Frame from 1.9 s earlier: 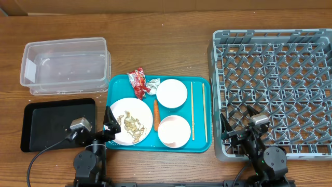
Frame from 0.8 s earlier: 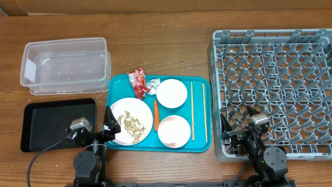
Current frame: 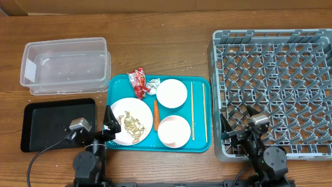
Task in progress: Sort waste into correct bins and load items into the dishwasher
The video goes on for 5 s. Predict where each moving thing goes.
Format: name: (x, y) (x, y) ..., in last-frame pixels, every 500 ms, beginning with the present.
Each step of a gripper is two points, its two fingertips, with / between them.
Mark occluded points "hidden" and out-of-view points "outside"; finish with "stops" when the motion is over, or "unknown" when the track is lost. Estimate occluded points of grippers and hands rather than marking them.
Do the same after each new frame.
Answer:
white cup: (170, 132) (170, 132) (170, 132) (170, 132) (169, 133) (171, 128) (175, 97) (193, 92) (203, 88) (201, 86) (220, 86)
robot's left gripper: (84, 114)/(108, 106) (97, 106)/(122, 108) (97, 92)/(126, 92) (146, 105)/(169, 107) (156, 122)/(172, 128) (161, 124)/(161, 124) (167, 91)/(168, 91) (186, 81)/(186, 81) (195, 85)/(195, 85) (195, 85)/(195, 85) (190, 81)/(192, 83)
robot's right gripper: (222, 114)/(248, 107) (222, 113)/(245, 103) (238, 112)/(266, 112) (232, 103)/(260, 106) (232, 109)/(261, 112) (232, 110)/(261, 113) (229, 111)/(252, 112) (208, 109)/(223, 100) (197, 107)/(207, 91) (198, 100)/(209, 84) (211, 96)/(225, 87)

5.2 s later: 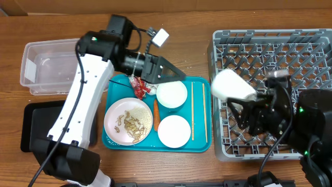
white cup: (233, 87) (250, 101) (236, 111) (231, 108) stops
pink bowl: (174, 131) (174, 131) (174, 131) (174, 131) (174, 131) (175, 130) (179, 116) (186, 98) (200, 92) (220, 97) (252, 77)
robot's left gripper: (181, 76)/(184, 76) (170, 75)/(177, 74) (163, 77)/(173, 80) (143, 94)/(162, 98) (153, 113)/(165, 117) (159, 118)/(166, 121) (160, 123)/(160, 123) (172, 82)/(172, 82) (179, 82)/(179, 82) (202, 87)/(202, 88) (164, 53)/(199, 65)
robot's right gripper: (230, 101)/(247, 98) (245, 108)/(265, 113) (232, 110)/(254, 114) (241, 77)/(272, 88) (259, 95)/(292, 108) (256, 93)/(289, 106) (256, 94)/(288, 107) (237, 98)/(264, 103) (229, 95)/(253, 100) (227, 92)/(237, 94) (278, 87)/(278, 87)

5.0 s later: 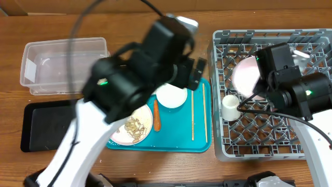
pink bowl: (252, 77) (288, 56) (288, 62) (287, 64) (280, 68) (280, 72) (282, 76) (280, 77) (281, 77) (286, 76) (275, 58)
robot's left gripper: (164, 53)/(199, 65) (126, 48)/(166, 58) (121, 54)/(161, 64) (120, 56)/(161, 66) (120, 57)/(160, 67) stops
robot's right gripper: (278, 87)/(278, 87) (311, 71)/(311, 71) (300, 63)/(302, 63) (295, 67)/(299, 67) (281, 67)/(288, 67) (273, 62)/(280, 62) (263, 72)/(273, 74) (291, 54)/(310, 70) (290, 82)/(302, 96) (297, 90)/(297, 90) (298, 64)/(298, 64)

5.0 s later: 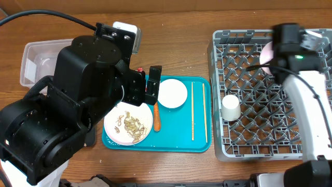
pink bowl: (274, 58) (284, 60) (281, 64) (269, 62) (280, 61) (269, 66) (255, 74) (254, 77) (254, 77) hidden (254, 77)
white bowl: (172, 94) (172, 94) (172, 94) (172, 94) (172, 94) (172, 94) (172, 94) (172, 94) (172, 98) (211, 59) (312, 61)
robot's left gripper: (119, 59)/(159, 69) (119, 60)/(159, 70) (119, 60)/(159, 70) (119, 60)/(159, 70) (119, 62)/(159, 72) (119, 62)/(159, 72) (117, 62)/(157, 72) (78, 67)/(124, 68) (53, 77)/(101, 74) stops
robot's right gripper: (298, 65)/(299, 65) (294, 70)/(294, 70) (293, 69)/(293, 69) (279, 63)/(279, 63) (293, 64)/(293, 64) (274, 66)/(278, 65) (217, 70)/(238, 68) (183, 96)/(199, 98) (188, 101)/(188, 101) (237, 60)/(237, 60) (325, 69)/(325, 69)

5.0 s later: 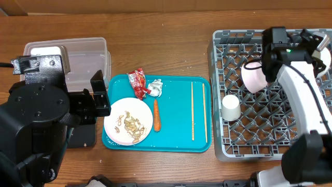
white bowl: (319, 61) (297, 68) (281, 70) hidden hidden (272, 79) stops
wooden chopstick: (192, 111) (192, 111) (192, 111) (192, 111) (192, 111) (192, 111) (197, 84) (210, 64) (226, 66) (224, 73) (224, 74)
robot's right gripper: (326, 70)/(326, 70) (307, 72)/(307, 72) (278, 71)/(289, 69) (231, 62)/(246, 64) (187, 113)/(197, 113) (193, 122)/(197, 122) (191, 108)/(192, 108) (226, 66)/(226, 66) (223, 76)/(231, 75) (196, 97)/(205, 95) (200, 113)/(208, 111)

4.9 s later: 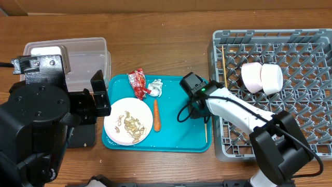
wooden chopstick: (205, 113) (202, 119) (199, 109) (210, 93) (221, 78) (225, 75) stops
robot's left gripper: (53, 77)/(101, 74) (53, 77)/(101, 74) (53, 77)/(101, 74) (53, 77)/(101, 74) (53, 77)/(101, 74) (53, 77)/(101, 74) (78, 77)/(122, 76) (138, 91)/(167, 91) (154, 114)/(173, 112) (155, 119)/(170, 118) (156, 123)/(171, 122)
robot's right gripper: (200, 112)/(207, 110) (203, 115)/(203, 115) (198, 86)/(199, 86) (230, 56)/(232, 56) (212, 57)/(225, 53) (232, 78)/(268, 71) (232, 79)/(268, 73) (226, 76)/(261, 69) (224, 83)/(257, 77) (221, 83)/(254, 76) (220, 83)/(253, 77)

